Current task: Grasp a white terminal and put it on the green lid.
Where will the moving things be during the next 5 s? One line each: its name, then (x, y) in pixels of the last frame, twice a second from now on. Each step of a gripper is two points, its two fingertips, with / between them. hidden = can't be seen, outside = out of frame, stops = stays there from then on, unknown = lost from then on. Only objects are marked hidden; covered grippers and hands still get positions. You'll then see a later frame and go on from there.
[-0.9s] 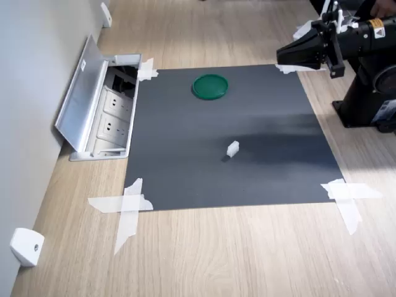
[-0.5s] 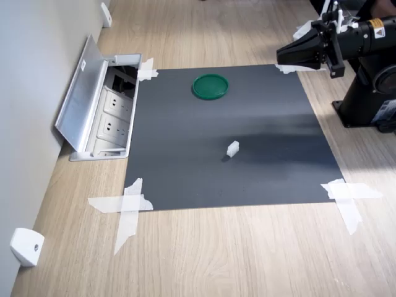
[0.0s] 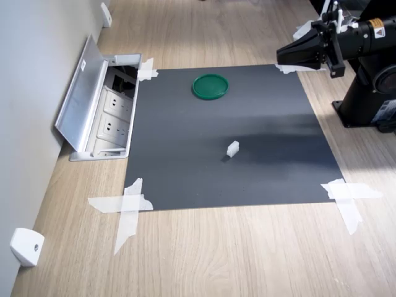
white terminal block: (233, 149) (233, 149) (233, 149) (233, 149) (233, 149) (233, 149) (233, 149) (233, 149) (233, 149) (233, 150) (231, 139)
gripper: (280, 60)/(280, 60) (280, 69)/(280, 69) (281, 56)/(281, 56) (269, 67)/(269, 66) (254, 92)/(247, 81) (249, 113)/(237, 95) (249, 139)/(236, 119) (243, 153)/(229, 132) (242, 159)/(229, 138) (238, 158)/(230, 144) (234, 141)/(232, 138)

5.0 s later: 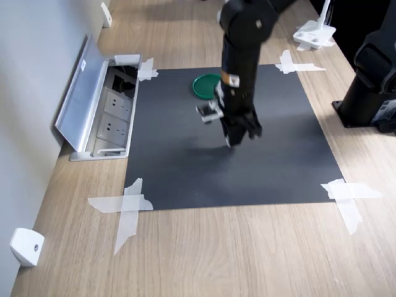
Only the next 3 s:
white terminal block: (231, 139) (225, 120) (219, 100) (213, 81) stops
gripper: (234, 141)/(232, 138) (222, 84)/(221, 82) (216, 85)/(215, 82) (214, 88)/(210, 79) (204, 53)/(201, 43) (224, 35)/(224, 35) (255, 81)/(255, 81)

